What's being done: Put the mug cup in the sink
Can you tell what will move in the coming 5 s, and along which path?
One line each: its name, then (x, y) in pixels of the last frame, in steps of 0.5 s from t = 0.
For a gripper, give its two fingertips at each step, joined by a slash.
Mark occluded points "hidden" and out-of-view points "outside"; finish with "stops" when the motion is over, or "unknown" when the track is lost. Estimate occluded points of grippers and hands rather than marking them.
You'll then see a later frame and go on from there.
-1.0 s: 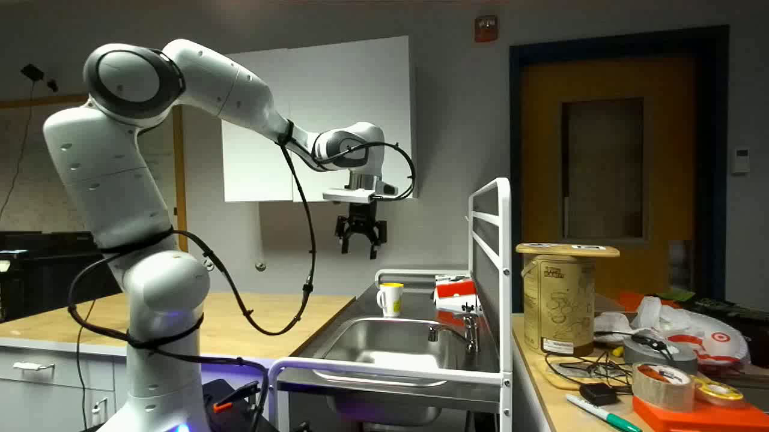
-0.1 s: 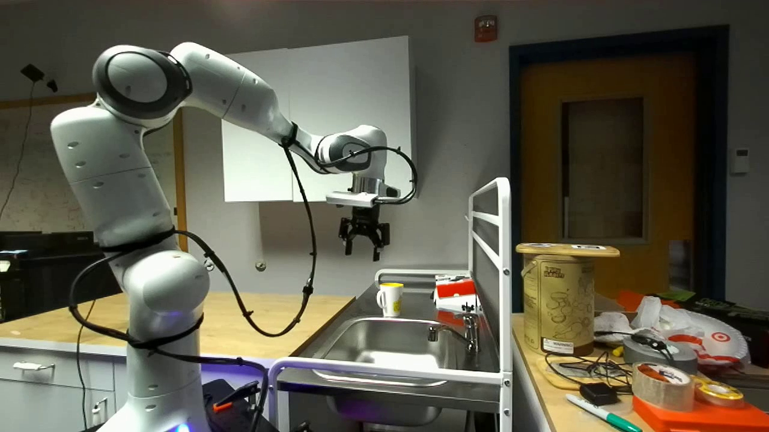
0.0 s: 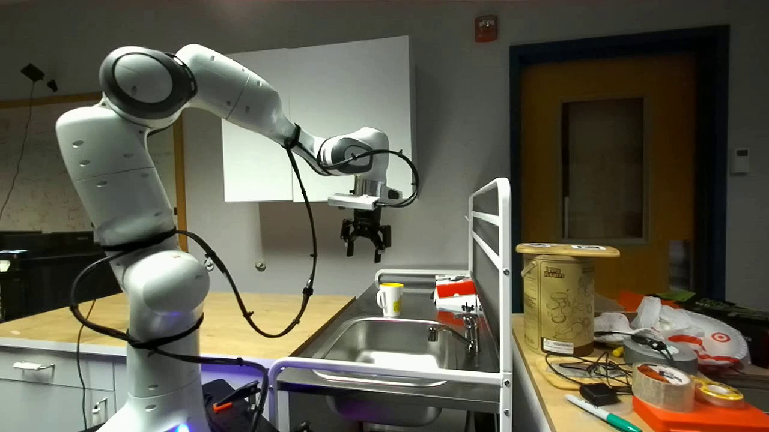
white and yellow mug: (390, 300) (390, 300) (390, 300) (390, 300) (390, 300) (390, 300) (390, 300) (390, 301) (394, 298) (402, 289) (403, 297)
gripper: (377, 262)/(351, 256) (390, 272)/(367, 265) (398, 264)/(379, 257) (402, 266)/(385, 258) (403, 277)/(389, 270) (407, 284)/(394, 277) (407, 298)/(395, 290) (399, 303)/(395, 300) (398, 294)/(397, 294) (404, 283)/(403, 283) (418, 292)/(417, 291)

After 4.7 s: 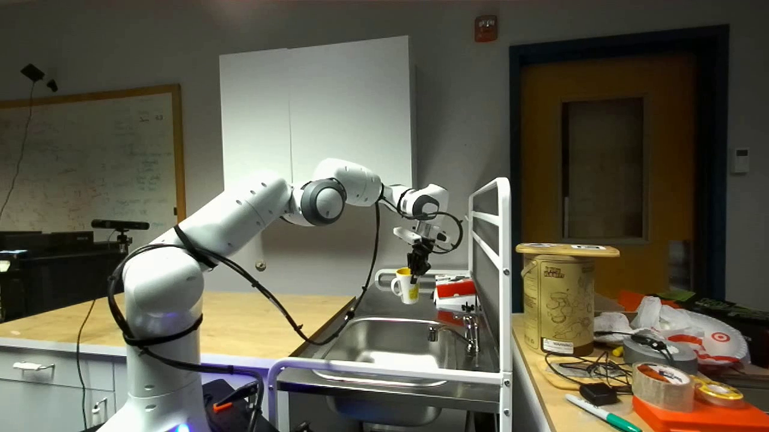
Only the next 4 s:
white and yellow mug: (406, 286) (401, 306) (395, 327) (392, 339) (399, 323) (397, 323) (395, 325) (390, 337) (390, 342)
gripper: (412, 283)/(411, 283) (416, 301)/(416, 300) (400, 324)/(399, 323) (396, 340)/(395, 339) (403, 317)/(402, 316) (401, 318)/(400, 317) (399, 323)/(398, 322) (394, 337)/(394, 336) (394, 342)/(394, 341)

